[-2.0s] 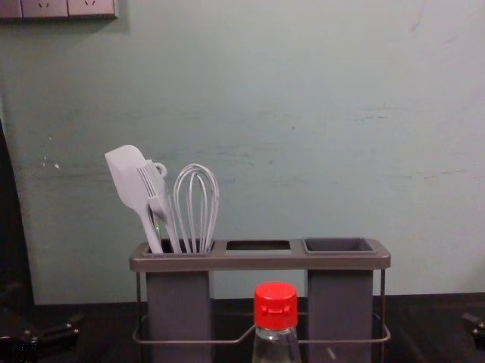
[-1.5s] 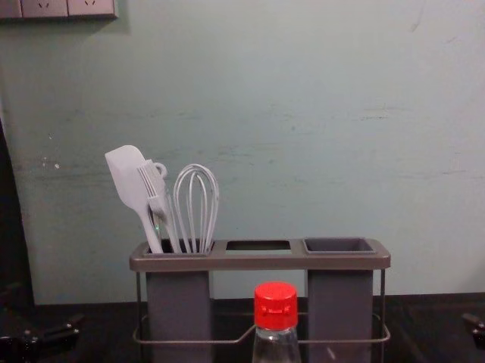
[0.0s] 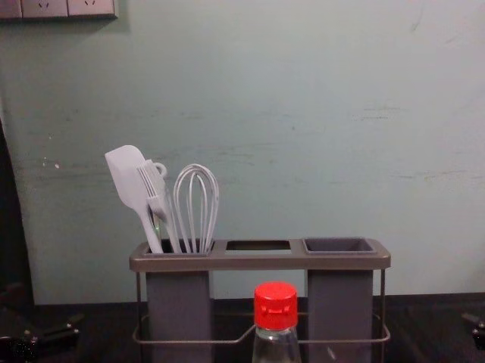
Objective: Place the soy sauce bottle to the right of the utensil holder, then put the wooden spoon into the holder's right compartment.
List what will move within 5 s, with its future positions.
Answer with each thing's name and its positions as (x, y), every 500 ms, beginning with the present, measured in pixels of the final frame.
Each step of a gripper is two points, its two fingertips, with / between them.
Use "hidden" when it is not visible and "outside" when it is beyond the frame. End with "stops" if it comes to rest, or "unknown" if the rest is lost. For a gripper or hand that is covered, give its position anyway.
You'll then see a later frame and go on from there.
robot's right gripper: (469, 322)/outside (469, 322)/outside (472, 300)/outside (483, 299)/outside (460, 325)/outside (370, 360)/(402, 304) outside/(334, 309) (265, 356)/(303, 295) (236, 342)/(277, 288) (237, 334)/(279, 285) (238, 332)/(280, 283)

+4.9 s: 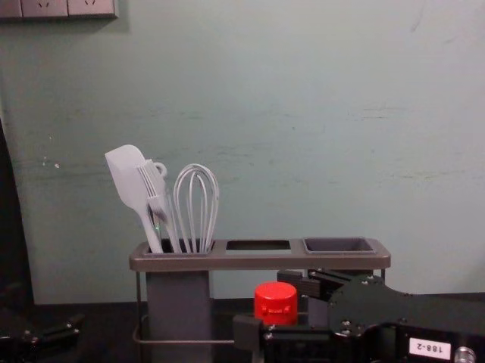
soy sauce bottle with red cap: (276, 327) (276, 327) (276, 327) (276, 327) (275, 325) (290, 317) (331, 300) (377, 311) (426, 330) (474, 348) (472, 334)
robot's right gripper: (238, 332)/(280, 283) (239, 330)/(278, 285) (249, 317)/(269, 294) (251, 315)/(268, 296) (251, 315)/(268, 296) (251, 296)/(268, 277) (294, 254)/(310, 235) (440, 238)/(449, 218) outside outside (477, 236)/outside

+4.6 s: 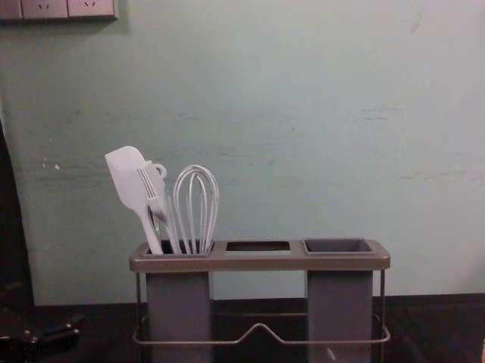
soy sauce bottle with red cap: (483, 352) (469, 330) (454, 308) (442, 296) (434, 297) (428, 299) (430, 302) stops
robot's right gripper: outside (468, 234)/(481, 226) (435, 230)/(448, 223) (420, 235)/(434, 227) (411, 236)/(426, 228) (409, 238)/(423, 229) (410, 247)/(425, 238) (404, 249)/(428, 234) (399, 253)/(435, 230) (414, 222)/(452, 197) (403, 232)/(430, 198)

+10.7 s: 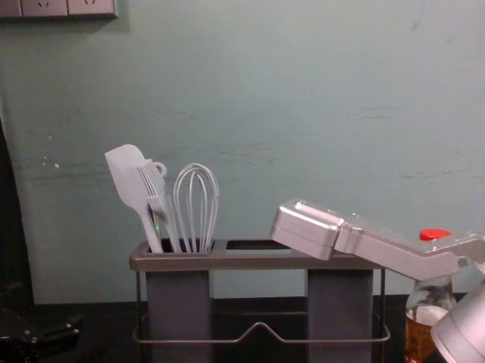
wooden spoon: hidden hidden hidden hidden hidden (350, 248) (311, 109) (299, 103) (303, 127) (308, 153) (320, 168)
robot's right gripper: outside outside outside outside outside (262, 212)/(292, 168) (247, 42)/(286, 23) (246, 47)/(282, 35) (244, 75)/(278, 63) (247, 103)/(280, 92) (278, 113)/(309, 99)

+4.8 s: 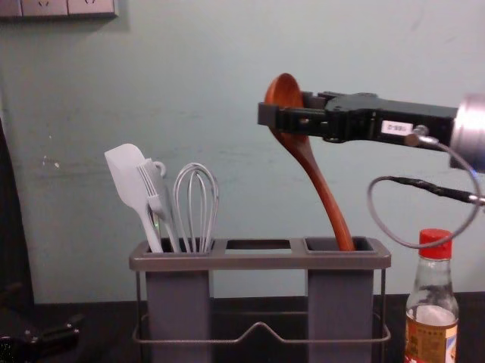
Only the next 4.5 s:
wooden spoon: (311, 168) (334, 168) (355, 186) (345, 217) (341, 234) (329, 244) (318, 248) stops
robot's right gripper: (263, 114)/(295, 100) (305, 114)/(335, 100) (335, 134)/(363, 120) (322, 165)/(350, 152) (318, 186)/(346, 172) (318, 186)/(350, 169) (325, 185)/(361, 164) (379, 206)/(429, 182) (419, 296)/(483, 273) (429, 318)/outside

